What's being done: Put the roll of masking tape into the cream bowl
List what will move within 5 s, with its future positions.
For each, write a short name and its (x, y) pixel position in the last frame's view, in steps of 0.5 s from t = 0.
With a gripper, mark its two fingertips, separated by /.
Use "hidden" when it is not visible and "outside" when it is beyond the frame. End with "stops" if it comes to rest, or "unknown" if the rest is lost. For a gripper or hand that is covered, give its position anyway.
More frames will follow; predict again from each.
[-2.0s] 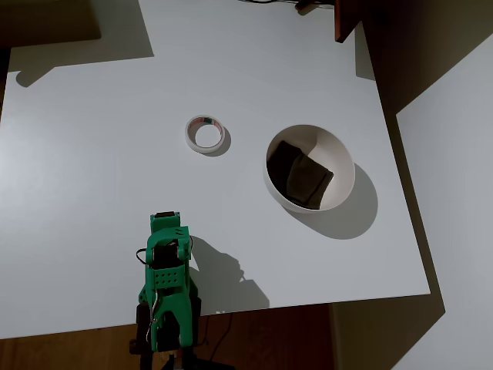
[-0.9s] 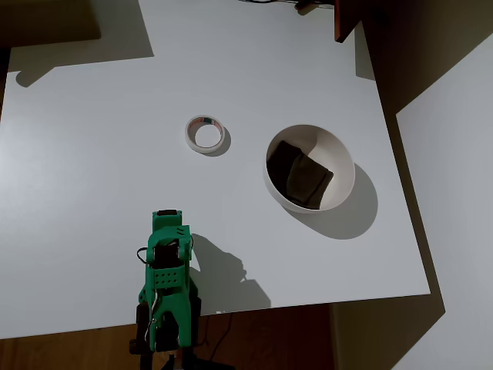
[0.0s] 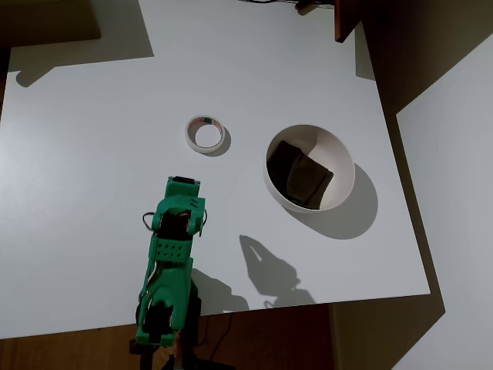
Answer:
roll of masking tape: (205, 134) (205, 134) (205, 134) (205, 134) (205, 134) (205, 134) (205, 134) (205, 134) (204, 137) (200, 138) (193, 114)
gripper: (187, 184)/(187, 184) (212, 167)/(212, 167) (213, 145)/(213, 145) (209, 145)/(213, 132) (202, 153)/(205, 141) (210, 155)/(214, 142) (209, 153)/(214, 139) (203, 154)/(207, 141) (199, 160)/(202, 149) (198, 158)/(198, 156) (187, 136)/(188, 133)

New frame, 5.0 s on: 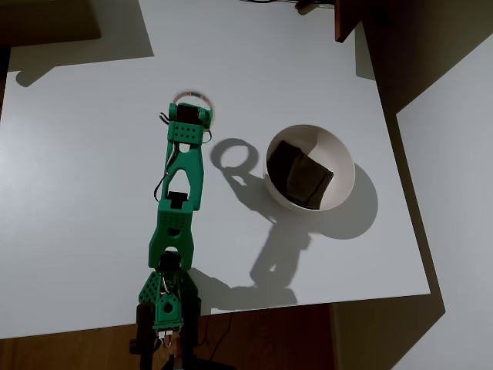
roll of masking tape: (193, 112) (237, 107) (292, 127) (327, 151) (325, 163) (317, 170) (308, 177) stops
gripper: (188, 133)/(189, 131) (228, 124)/(229, 121) (277, 149)/(279, 146) (322, 171)/(325, 169) (312, 179)/(314, 177) (307, 182)/(315, 176) (307, 180)/(311, 177) (297, 164)/(297, 164) (220, 140)/(220, 140) (173, 178)/(173, 178) (168, 204)/(168, 204)

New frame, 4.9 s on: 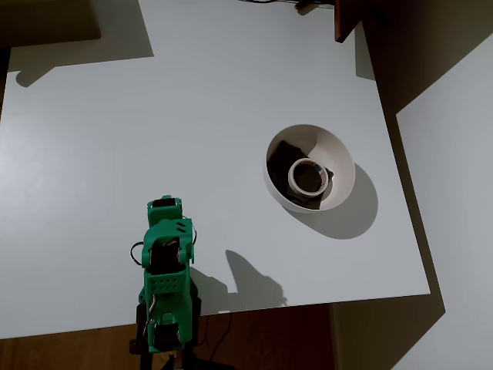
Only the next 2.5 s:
gripper: (169, 199)/(169, 199) (168, 213)/(168, 213) (168, 215)/(168, 215) (168, 220)/(168, 220) stops

